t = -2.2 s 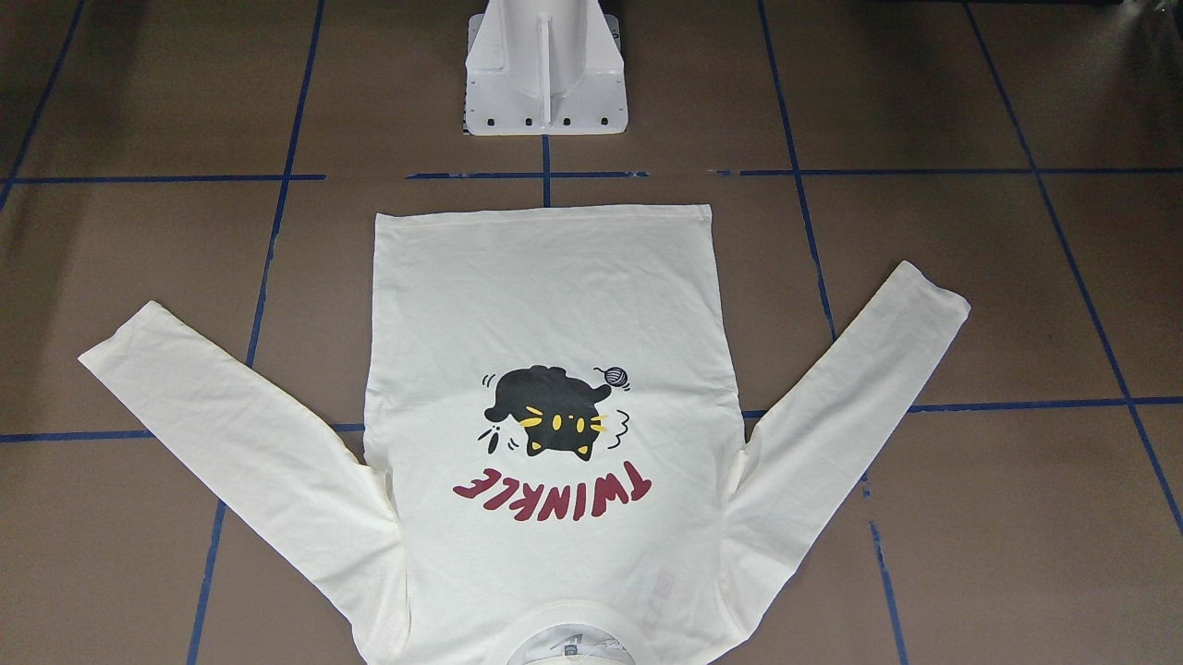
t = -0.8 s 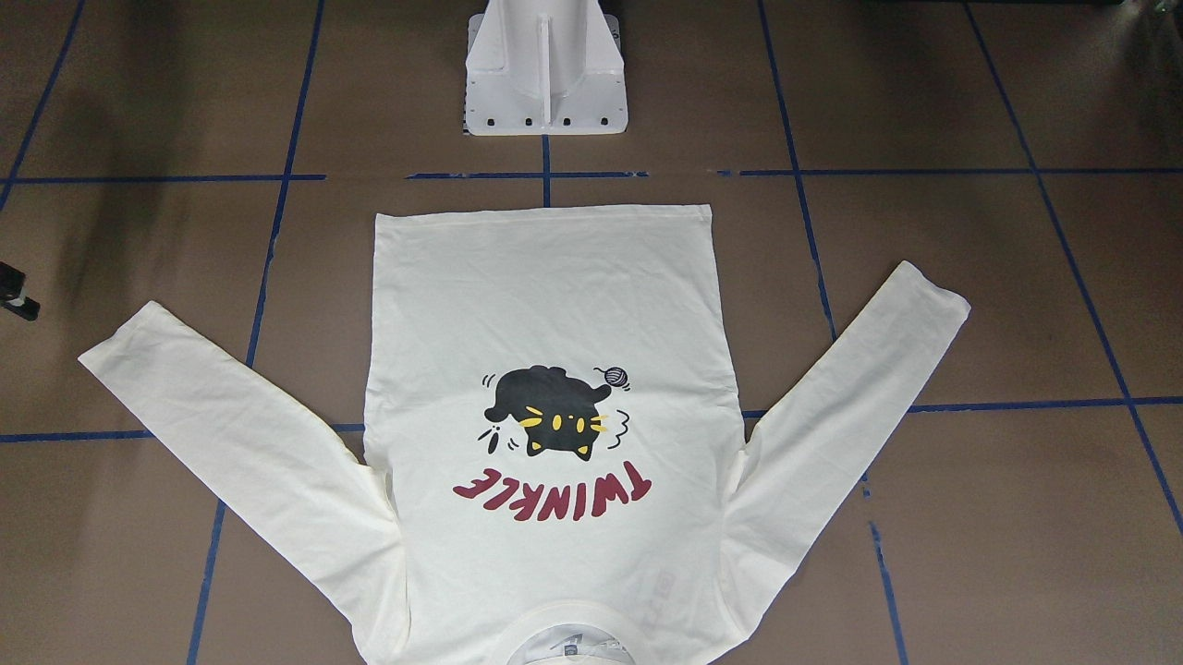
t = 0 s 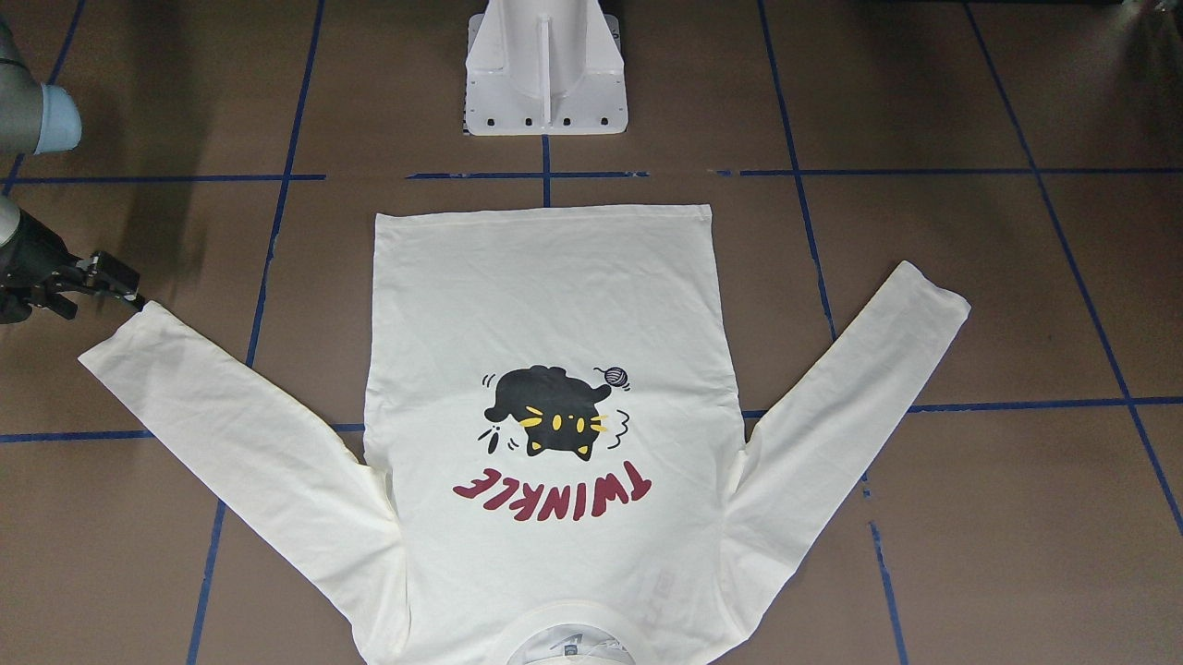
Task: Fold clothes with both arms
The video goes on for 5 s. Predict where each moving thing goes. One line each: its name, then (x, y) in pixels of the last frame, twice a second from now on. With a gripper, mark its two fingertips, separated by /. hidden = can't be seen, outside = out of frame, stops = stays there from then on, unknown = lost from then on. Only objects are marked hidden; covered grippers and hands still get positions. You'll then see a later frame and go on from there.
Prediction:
white long-sleeve shirt: (543, 449) (543, 449) (543, 449) (544, 449) (554, 452) (565, 454) (577, 456) (591, 456) stops
robot's left gripper: outside outside outside outside outside outside outside outside outside outside outside/(1175, 309)
robot's right gripper: (143, 311)/(80, 317) (151, 327)/(88, 332) (146, 332)/(95, 336) (147, 337)/(117, 340) (157, 357)/(155, 357) (239, 397)/(237, 397) (443, 459)/(441, 460) (647, 456)/(645, 457) (752, 402)/(744, 408) (779, 369)/(725, 399) (651, 393)/(571, 414)

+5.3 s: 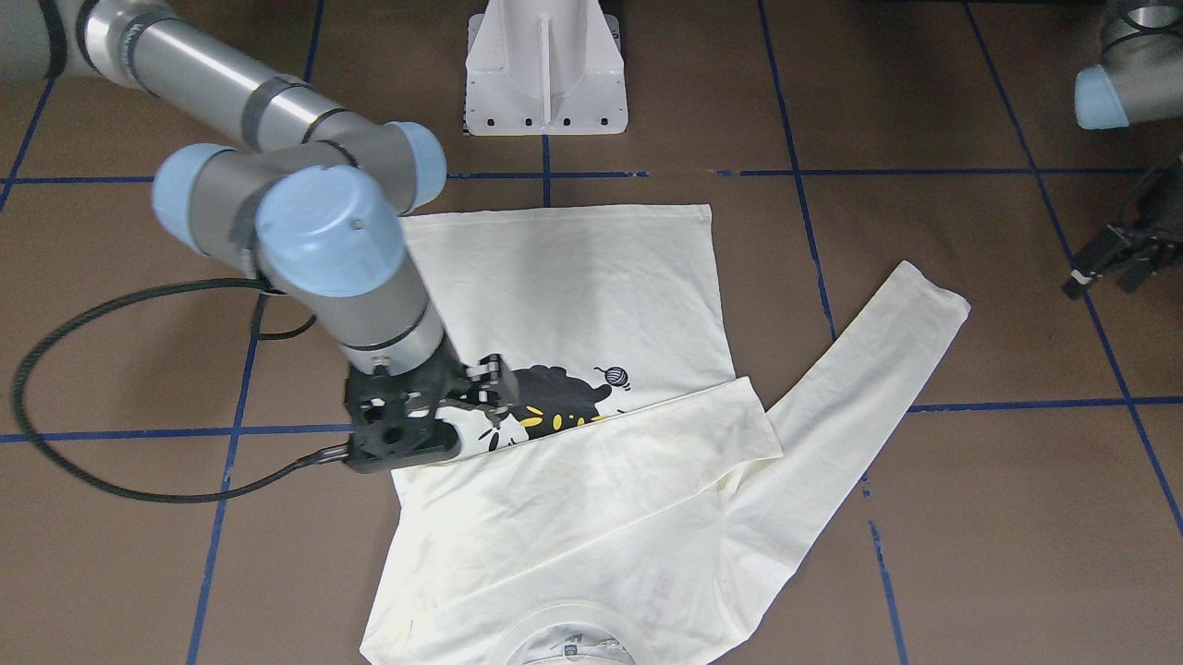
white long-sleeve shirt: (595, 453) (595, 453) (595, 453) (595, 453) (595, 453) (594, 453) (594, 453) (583, 453) (570, 453) (562, 448) (558, 445)
robot's left gripper: (1124, 293)/(1072, 299) (976, 258)/(932, 271) (961, 268)/(915, 286) (964, 281)/(919, 301) (957, 285)/(915, 303) (932, 299)/(922, 303) (917, 296)/(915, 296) (877, 346)/(876, 346) (702, 363)/(700, 364) (452, 394)/(449, 394) (395, 387)/(370, 391)
robot's right gripper: (500, 421)/(418, 435) (312, 441)/(227, 455) (266, 443)/(180, 458) (263, 441)/(177, 456) (264, 441)/(178, 455) (267, 437)/(180, 452) (257, 433)/(171, 448) (193, 401)/(109, 410) (156, 369)/(74, 375) stops

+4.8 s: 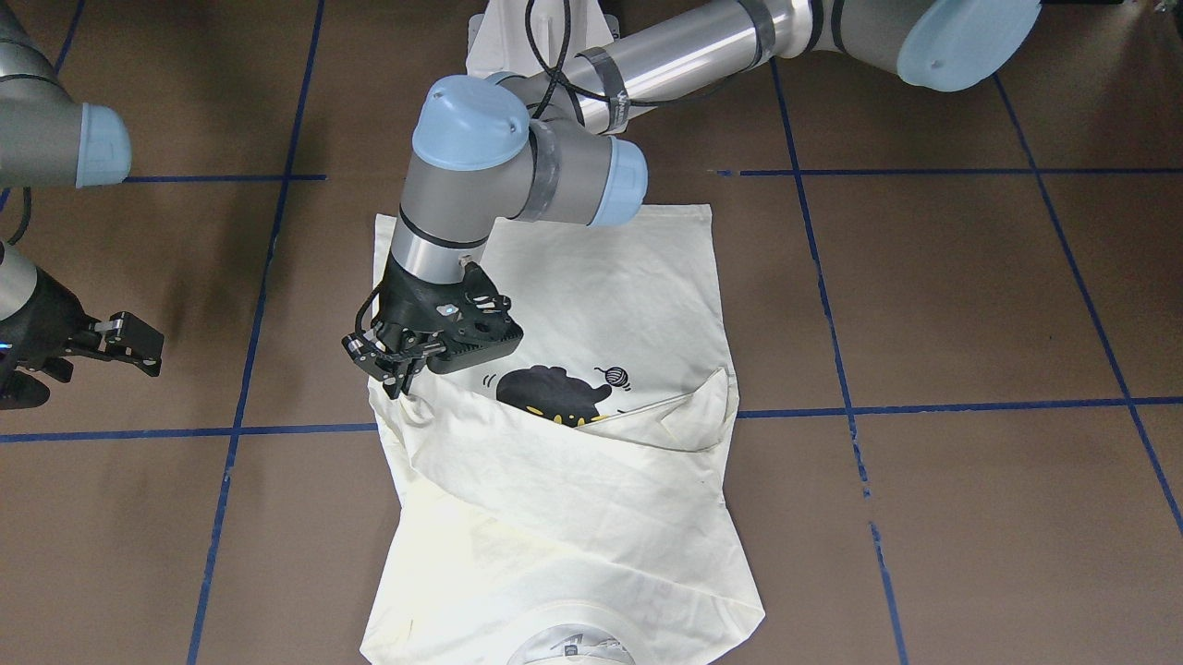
robot's left gripper: (394, 396)/(389, 397) (424, 378)/(367, 384) (554, 355)/(486, 357) (678, 275)/(609, 266) (697, 257)/(627, 245) (699, 256)/(629, 244) (701, 260)/(632, 248) (705, 261)/(637, 251) (726, 259)/(661, 254) (719, 211)/(671, 218) (721, 212)/(679, 223)
robot's right gripper: (155, 369)/(73, 375) (164, 371)/(81, 377) (246, 335)/(171, 341) (359, 254)/(298, 255) (399, 220)/(341, 220) (403, 222)/(350, 222) (394, 225)/(369, 225) (392, 226)/(391, 226) (397, 221)/(396, 221) (400, 216)/(398, 216) (406, 216)/(405, 216)

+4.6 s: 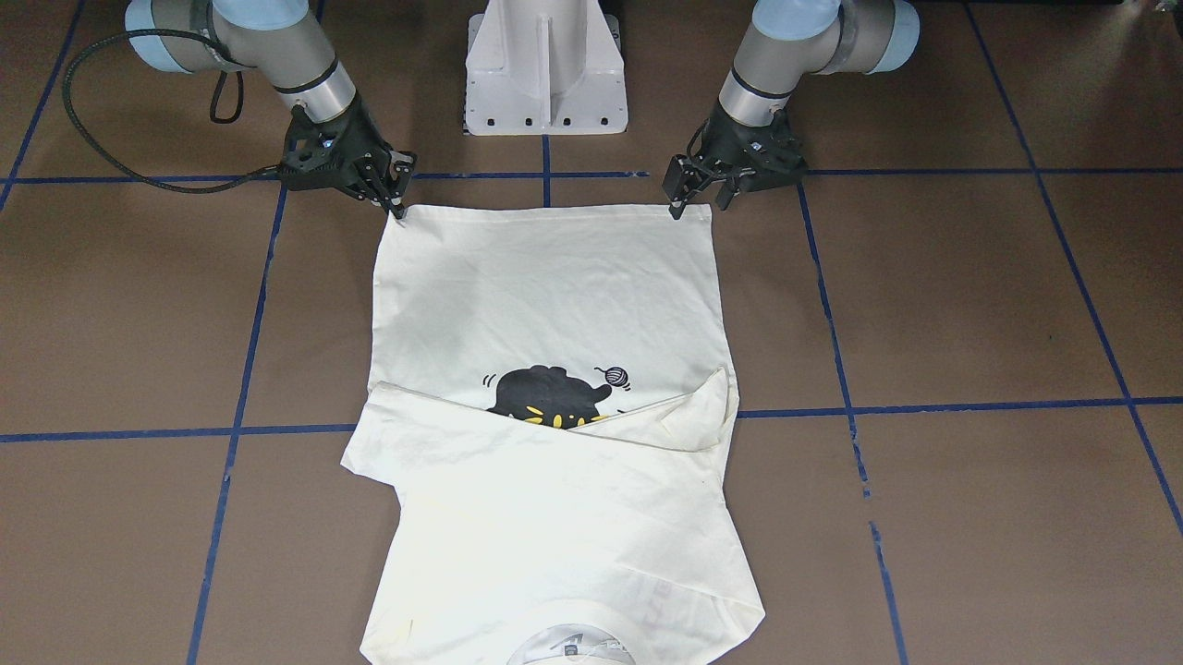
white long-sleeve shirt: (556, 445) (556, 445) (556, 445) (556, 445) (556, 445) (554, 433) (551, 419) (537, 348) (532, 320) (535, 334) (536, 364)
robot's left gripper: (716, 211)/(673, 219) (721, 211)/(678, 222) (719, 211)/(678, 222) (722, 214)/(683, 225) (713, 221)/(691, 227) (694, 220)/(694, 220) (691, 193)/(690, 193) (706, 132)/(705, 132) (689, 93)/(688, 93) (708, 156)/(707, 156) (745, 303)/(744, 303)
robot's right gripper: (400, 216)/(399, 216) (406, 216)/(405, 217) (405, 218)/(404, 218) (404, 219)/(403, 219) (403, 219)/(402, 219) (403, 218)/(402, 218) (394, 181)/(393, 181) (362, 107)/(360, 108) (380, 101)/(379, 102) (370, 202)/(369, 202) (351, 323)/(350, 323)

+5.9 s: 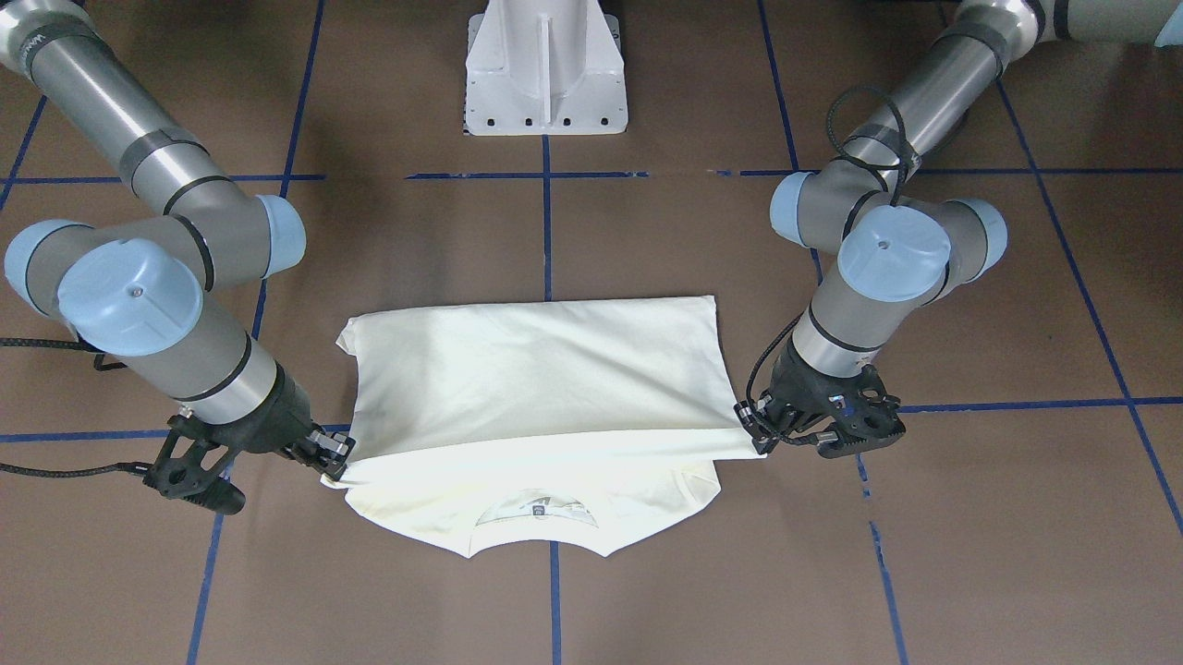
white long-sleeve shirt: (538, 416) (538, 417) (538, 418) (538, 419) (538, 419) (537, 419) (529, 411) (521, 404) (509, 388) (457, 304) (443, 283)
robot's left gripper: (760, 453)/(759, 453) (758, 464)/(757, 464) (747, 484)/(745, 484) (755, 477)/(725, 486) (762, 456)/(698, 473) (754, 447)/(690, 463) (756, 446)/(692, 463) (754, 444)/(690, 461) (754, 444)/(691, 461) (743, 428)/(680, 442) (692, 365)/(633, 377)
robot's right gripper: (339, 473)/(338, 473) (337, 488)/(335, 488) (342, 488)/(340, 488) (356, 481)/(341, 477) (398, 374)/(344, 368) (390, 316)/(334, 313) (401, 327)/(349, 323) (389, 337)/(364, 335) (374, 280)/(370, 280) (373, 153)/(369, 153) (401, 128)/(368, 134)

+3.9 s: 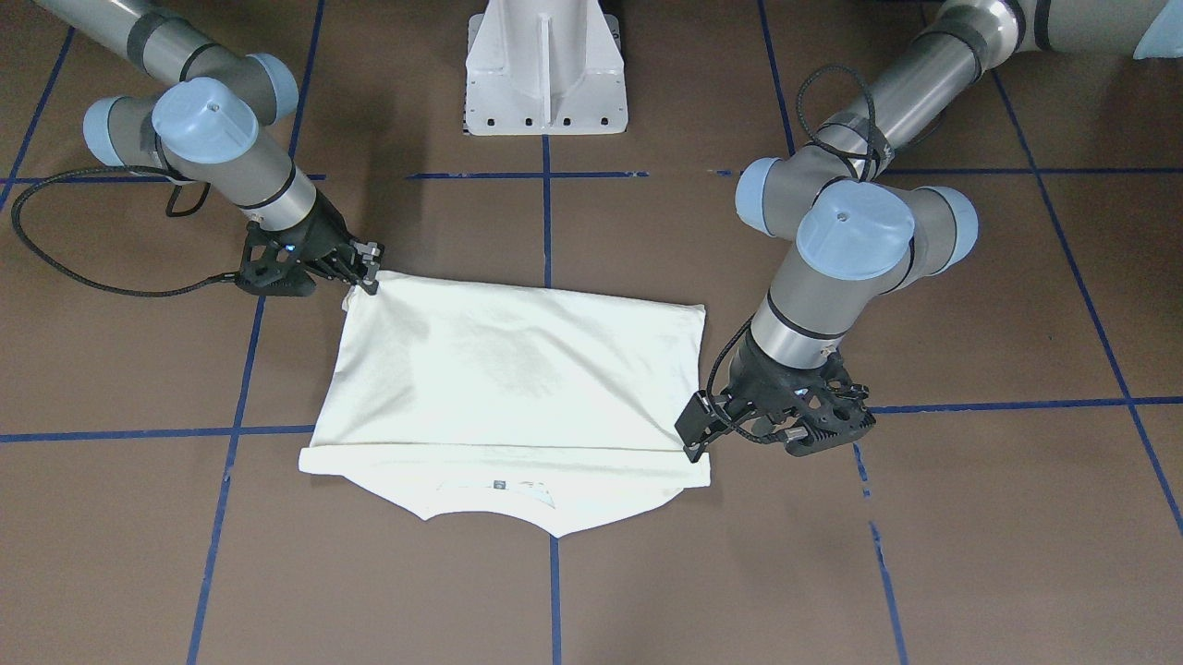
white long-sleeve shirt: (514, 397) (462, 313) (443, 283) (442, 283) (443, 282) (452, 284) (482, 317) (512, 351) (533, 376) (539, 390) (542, 397)
robot's left gripper: (754, 444)/(691, 461) (746, 431)/(682, 445) (699, 376)/(639, 389) (649, 265)/(601, 284) (639, 253)/(598, 273) (626, 268)/(613, 275) (630, 292)/(627, 294) (669, 403)/(665, 405) (644, 505)/(640, 506) (680, 531)/(649, 541) (735, 472)/(663, 489)
robot's right gripper: (375, 293)/(371, 293) (371, 163)/(368, 164) (397, 125)/(370, 130) (403, 172)/(348, 183) (403, 198)/(347, 208) (403, 202)/(348, 211) (402, 205)/(347, 214) (401, 207)/(345, 216) (399, 217)/(343, 225) (411, 239)/(354, 245) (441, 269)/(378, 270)

